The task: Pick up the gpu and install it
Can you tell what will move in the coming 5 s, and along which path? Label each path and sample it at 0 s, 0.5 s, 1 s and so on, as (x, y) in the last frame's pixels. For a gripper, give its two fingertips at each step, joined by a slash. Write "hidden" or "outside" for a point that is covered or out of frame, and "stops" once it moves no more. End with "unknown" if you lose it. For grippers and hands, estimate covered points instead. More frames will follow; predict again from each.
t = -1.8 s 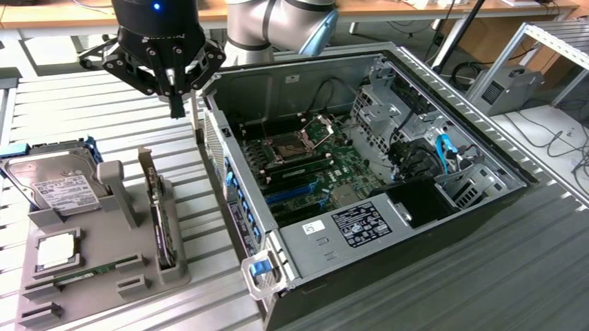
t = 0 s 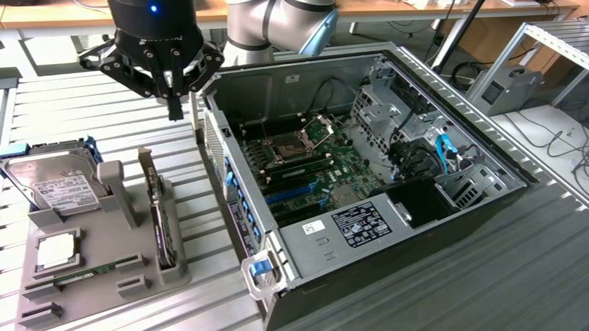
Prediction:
gripper: (178, 115)/(177, 115) (176, 116)/(175, 116) (174, 117)/(173, 117) (172, 118)/(171, 118) (170, 119)/(169, 119) (168, 120)/(168, 120) (166, 121)/(166, 121) (164, 121)/(164, 122) (162, 123)/(161, 123) (160, 123)/(159, 124) (157, 125)/(157, 125)

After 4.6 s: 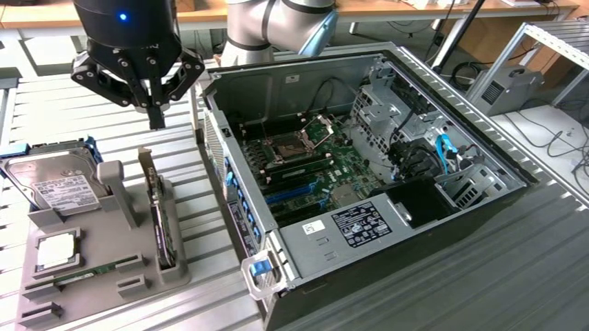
gripper: (159, 124)/(159, 124) (157, 125)/(156, 125) (155, 126)/(154, 126) (153, 127)/(152, 127) (151, 128)/(150, 128) (148, 129)/(148, 129) (146, 130)/(145, 131) (133, 136)/(133, 137) (122, 143)/(122, 143) (108, 153)/(107, 153) (104, 156)/(103, 156)

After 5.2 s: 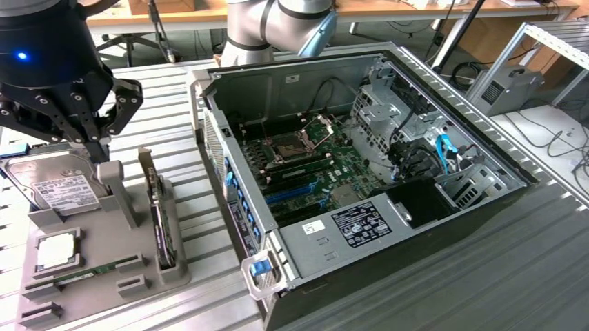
gripper: (103, 157)/(102, 157) (101, 159)/(100, 159) (99, 161)/(99, 161) (98, 163)/(97, 163) (95, 165)/(95, 165) (94, 167)/(93, 167) (92, 168)/(91, 169) (90, 171)/(89, 171) (87, 172)/(87, 173) (85, 174)/(85, 174) (84, 176)/(83, 176)

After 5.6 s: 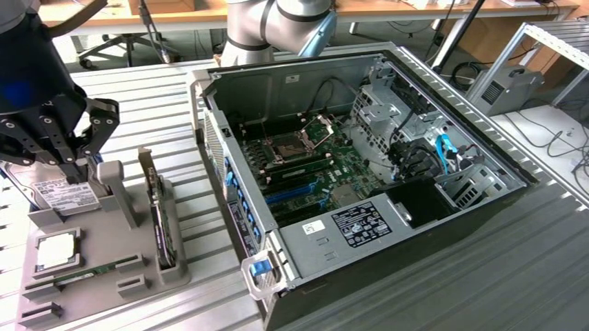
gripper: (81, 177)/(81, 177) (79, 179)/(79, 179) (77, 180)/(77, 180) (75, 182)/(75, 182) (74, 183)/(73, 183) (71, 185)/(71, 185) (69, 187)/(69, 187) (69, 189)/(68, 189) (68, 191)/(67, 192) stops

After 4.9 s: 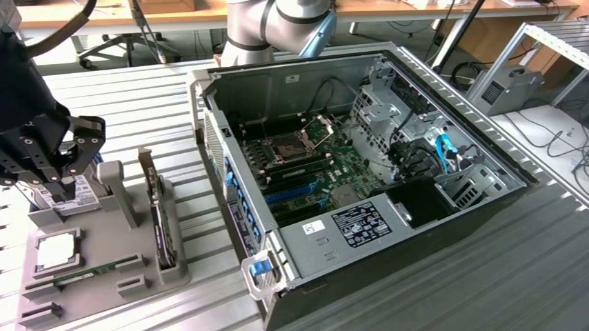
gripper: (68, 195)/(67, 195) (68, 195)/(68, 196) (71, 195)/(71, 195) (76, 194)/(75, 194) (80, 195)/(79, 195) (82, 195)/(81, 195) (84, 195)/(84, 195) (86, 194)/(85, 194) (86, 194)/(85, 194) (86, 194)/(85, 194) (93, 193)/(77, 196)

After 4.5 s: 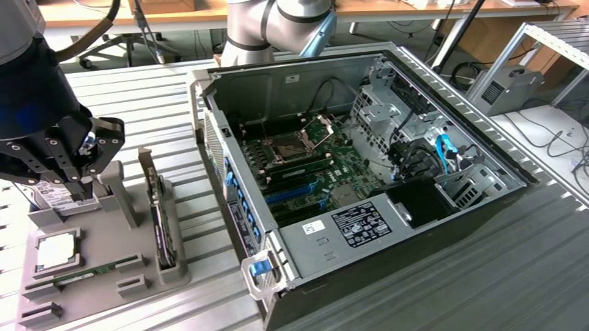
gripper: (86, 194)/(85, 194) (93, 193)/(77, 196) (102, 191)/(67, 197) (104, 190)/(64, 198) (104, 190)/(64, 198) (105, 191)/(65, 199) (107, 191)/(68, 199) (111, 191)/(71, 198) (114, 190)/(75, 198) (119, 190)/(81, 197) (124, 189)/(86, 197)

